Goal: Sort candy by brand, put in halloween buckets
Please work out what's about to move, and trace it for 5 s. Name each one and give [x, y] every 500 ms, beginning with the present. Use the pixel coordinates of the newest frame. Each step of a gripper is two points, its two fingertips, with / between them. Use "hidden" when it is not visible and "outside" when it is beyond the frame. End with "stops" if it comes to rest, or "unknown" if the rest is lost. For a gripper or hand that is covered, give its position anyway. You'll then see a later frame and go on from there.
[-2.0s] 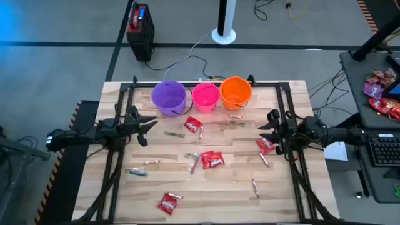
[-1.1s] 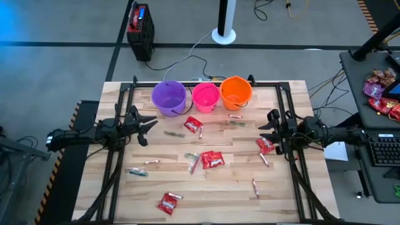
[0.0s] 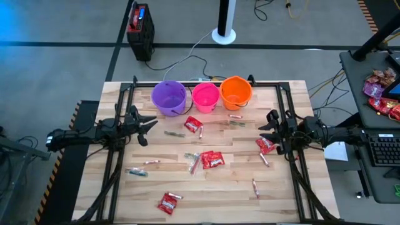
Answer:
robot's left gripper: [157, 118]/[158, 121] [157, 118]/[158, 121] [154, 115]/[154, 117] [152, 113]/[151, 114] [158, 122]/[157, 123] [180, 145]/[180, 148] [179, 139]/[180, 142] [180, 133]/[180, 137] [181, 134]/[181, 140] stops
robot's right gripper: [257, 135]/[256, 131] [255, 118]/[255, 114] [246, 111]/[248, 109] [241, 113]/[244, 110] [237, 115]/[240, 111] [246, 113]/[248, 108] [251, 112]/[253, 108] [248, 111]/[251, 107] stops

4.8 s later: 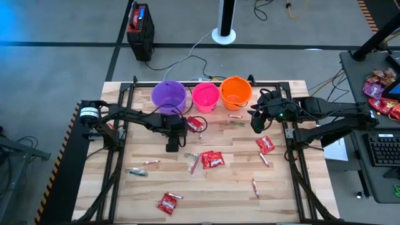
red Skittles packet: [216, 159] [216, 159] [216, 159] [216, 159] [216, 159] [216, 159] [216, 159] [216, 159] [216, 159] [216, 157] [214, 146]
robot's left gripper: [179, 135]/[179, 140] [180, 139]/[180, 139] [187, 122]/[187, 122] [172, 85]/[172, 85] [171, 88]/[172, 89] [175, 93]/[177, 96] [176, 121]/[177, 124] [172, 139]/[172, 143] [173, 141]/[173, 145] [174, 139]/[175, 143] [174, 135]/[175, 139]
robot's right gripper: [248, 111]/[250, 107] [248, 111]/[250, 107] [248, 111]/[250, 107] [246, 110]/[249, 106] [247, 109]/[249, 105] [240, 113]/[243, 109] [226, 134]/[227, 130] [218, 157]/[218, 152] [218, 161]/[219, 153] [219, 160]/[219, 159] [221, 147]/[221, 146]

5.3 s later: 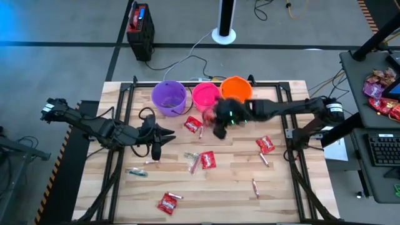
red Skittles packet: [209, 117] [204, 86] [208, 99] stops
green wrapped candy stick: [236, 123] [236, 123] [236, 123] [236, 123] [236, 123] [236, 123] [236, 123] [232, 128] [217, 127] [206, 124] [202, 123]
robot's left gripper: [174, 133]/[175, 136] [173, 128]/[174, 132] [170, 130]/[172, 133] [169, 129]/[171, 133] [169, 127]/[171, 131] [169, 126]/[171, 129] [170, 126]/[172, 129] [172, 128]/[173, 131] [186, 124]/[187, 127] [198, 120]/[199, 126] [198, 122]/[198, 122]
robot's right gripper: [211, 119]/[211, 118] [206, 88]/[207, 87] [209, 91]/[214, 87] [231, 113]/[233, 107] [240, 129]/[244, 123] [241, 127]/[245, 122] [239, 130]/[242, 126] [237, 132]/[237, 132] [219, 129]/[219, 129] [205, 127]/[205, 127] [202, 131]/[202, 131]

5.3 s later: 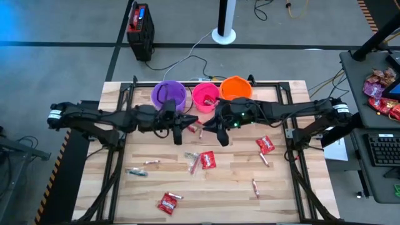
green wrapped candy stick: [199, 122] [178, 99] [171, 101] stops
Smarties candy roll: [152, 162] [152, 162] [152, 162] hidden hidden hidden hidden [179, 123] [190, 123] [192, 121] [193, 119]
robot's left gripper: [198, 117]/[198, 117] [170, 88]/[170, 88] [169, 87]/[172, 89] [163, 131]/[164, 137] [153, 156]/[154, 161] [154, 160]/[155, 165] [163, 159]/[163, 160] [179, 121]/[179, 122] [193, 124]/[193, 124] [194, 123]/[195, 124] [193, 120]/[195, 125]
robot's right gripper: [204, 128]/[204, 125] [206, 121]/[209, 114] [209, 123]/[212, 116] [213, 125]/[216, 118] [213, 125]/[216, 118] [213, 125]/[216, 118] [212, 125]/[215, 118] [193, 121]/[193, 112] [192, 124]/[191, 115] [192, 123]/[192, 121] [193, 120]/[193, 119]

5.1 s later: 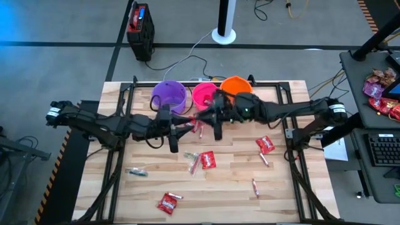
Smarties candy roll: [193, 119] hidden hidden hidden [233, 98] stops
robot's left gripper: [192, 120]/[193, 126] [185, 122]/[187, 128] [183, 107]/[185, 113] [159, 99]/[162, 103] [151, 84]/[155, 87] [151, 84]/[154, 87] [160, 95]/[161, 98] [148, 138]/[148, 142] [143, 166]/[142, 171] [145, 167]/[145, 175] [147, 172]/[147, 177]
robot's right gripper: [195, 114]/[195, 113] [239, 84]/[241, 82] [226, 92]/[231, 88] [253, 120]/[258, 118] [251, 114]/[256, 113] [253, 110]/[257, 109] [254, 111]/[256, 110] [249, 114]/[251, 112] [241, 107]/[243, 105] [239, 110]/[243, 107] [239, 111]/[243, 107]

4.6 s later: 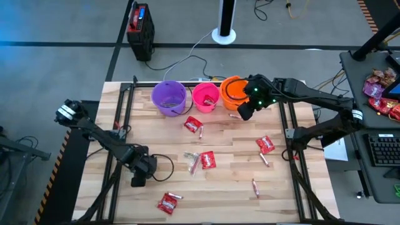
blue wrapped candy stick: [137, 172] hidden hidden hidden [151, 129] [158, 110] [166, 101] [169, 104] stops
robot's left gripper: [146, 168]/[145, 175] [147, 173]/[146, 177] [141, 172]/[141, 179] [143, 179]/[143, 180] [160, 149]/[160, 149] [168, 87]/[168, 87] [171, 89]/[172, 89] [168, 85]/[172, 88] [171, 79]/[175, 82] stops
robot's right gripper: [239, 110]/[243, 107] [239, 111]/[243, 107] [239, 112]/[243, 108] [239, 112]/[243, 108] [236, 110]/[240, 106] [229, 104]/[232, 100] [227, 105]/[231, 103] [227, 123]/[232, 120] [213, 154]/[216, 148] [210, 161]/[210, 154] [212, 159]/[212, 158]

